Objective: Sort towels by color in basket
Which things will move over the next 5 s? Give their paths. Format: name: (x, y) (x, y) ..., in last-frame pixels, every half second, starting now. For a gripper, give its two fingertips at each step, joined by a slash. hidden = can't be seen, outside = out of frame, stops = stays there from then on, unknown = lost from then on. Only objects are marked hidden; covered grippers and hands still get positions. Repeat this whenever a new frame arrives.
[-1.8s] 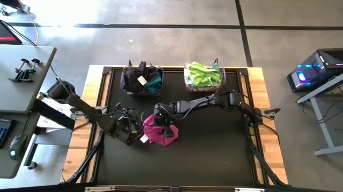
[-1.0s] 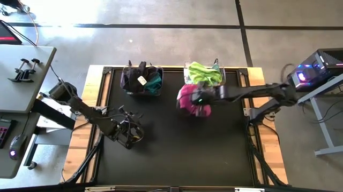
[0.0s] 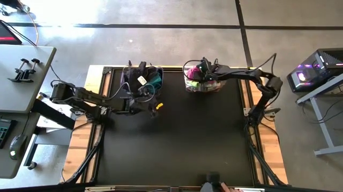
pink towel: (203, 73) (205, 73) (205, 71) (206, 74) (207, 73) (207, 70) (207, 71) (209, 67) stops
clear basket of bright towels: (205, 79) (207, 81) (207, 81) (208, 83) (208, 82) (208, 81) (209, 81) (210, 79) stops
left gripper: (156, 106)/(154, 97) (155, 106)/(153, 97) (155, 106)/(153, 97) (155, 106)/(153, 97) (155, 106)/(153, 97) (154, 106)/(153, 97) (151, 105)/(149, 96) (147, 103)/(145, 94) (149, 105)/(147, 96) (151, 110)/(150, 103) (152, 111)/(151, 105)
right gripper: (198, 76)/(197, 74) (200, 73)/(201, 70) (205, 70)/(207, 66) (205, 81)/(207, 78) (206, 81)/(207, 78) (212, 78)/(213, 76) (208, 91)/(209, 89) (203, 93)/(203, 91) (202, 95)/(203, 93) (210, 106)/(210, 104) (217, 109)/(217, 108)

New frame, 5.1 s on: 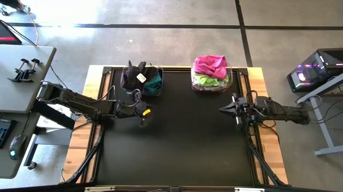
left gripper: (152, 111)/(151, 105) (158, 107)/(158, 101) (150, 111)/(150, 106) (142, 114)/(143, 110) (135, 118)/(135, 115) (135, 116)/(136, 112) stops

